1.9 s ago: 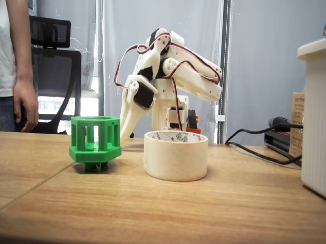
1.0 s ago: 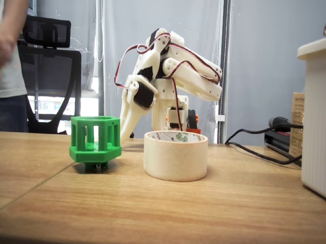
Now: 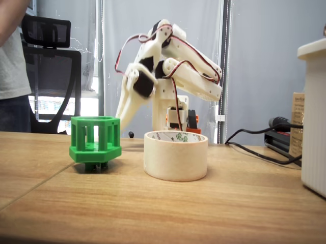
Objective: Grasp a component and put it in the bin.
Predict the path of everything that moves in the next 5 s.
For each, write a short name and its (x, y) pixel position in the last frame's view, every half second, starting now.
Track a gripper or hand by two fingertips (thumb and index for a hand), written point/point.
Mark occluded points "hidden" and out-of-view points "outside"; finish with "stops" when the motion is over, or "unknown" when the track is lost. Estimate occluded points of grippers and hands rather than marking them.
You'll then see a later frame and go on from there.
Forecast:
white robot gripper: (114, 130)/(117, 133) (108, 76)/(111, 78) (101, 69)/(105, 70) (93, 71)/(101, 72) (84, 88)/(94, 89) (69, 98)/(82, 100) (63, 97)/(77, 101) (72, 99)/(85, 102) (76, 106)/(90, 108) (81, 117)/(97, 121) (85, 130)/(102, 134)

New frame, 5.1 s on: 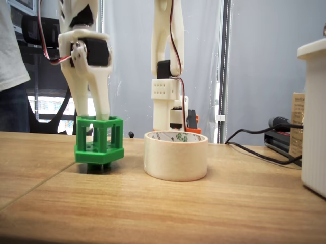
green plastic component: (100, 143) (100, 143) (100, 143) (84, 122) (80, 73) (112, 61) (145, 84) (172, 104) (181, 107) (184, 108) (178, 123)
white robot gripper: (86, 133)/(103, 136) (87, 135)/(99, 140) (88, 134)/(95, 138) (81, 98)/(85, 102) (80, 48)/(83, 53) (108, 32)/(115, 36) (138, 57)/(147, 60) (164, 78)/(174, 81) (172, 84)/(183, 85) (175, 86)/(186, 86) (176, 88)/(188, 90)

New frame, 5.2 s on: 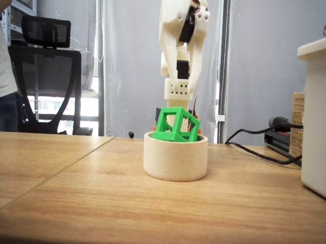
white robot gripper: (176, 90)/(190, 93) (174, 75)/(196, 81) (147, 80)/(161, 84) (120, 84)/(126, 87) (104, 99)/(107, 102) (94, 105)/(96, 108) (93, 118)/(96, 120) (103, 133)/(106, 136) (112, 140)/(115, 142) (116, 142)/(119, 145) (116, 142)/(119, 145)

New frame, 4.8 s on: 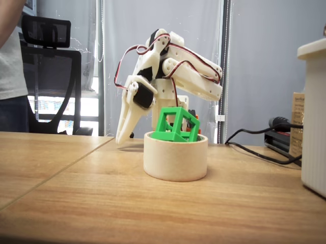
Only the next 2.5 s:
human hand: outside (1, 97)/(9, 116) (1, 114)/(7, 129) (1, 118)/(6, 131) stops

